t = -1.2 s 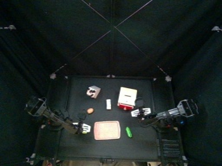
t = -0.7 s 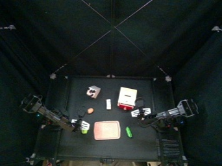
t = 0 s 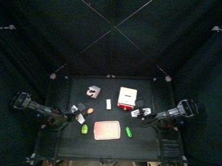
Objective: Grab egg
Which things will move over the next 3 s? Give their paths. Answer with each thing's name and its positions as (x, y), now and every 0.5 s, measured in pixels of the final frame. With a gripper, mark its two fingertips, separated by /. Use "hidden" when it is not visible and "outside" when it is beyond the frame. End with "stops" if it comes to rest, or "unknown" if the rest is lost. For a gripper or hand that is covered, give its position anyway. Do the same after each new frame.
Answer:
robot's left gripper: (86, 109)/(89, 116) (89, 107)/(91, 114) (89, 108)/(91, 115) (91, 109)/(93, 115) (93, 108)/(96, 114) stops

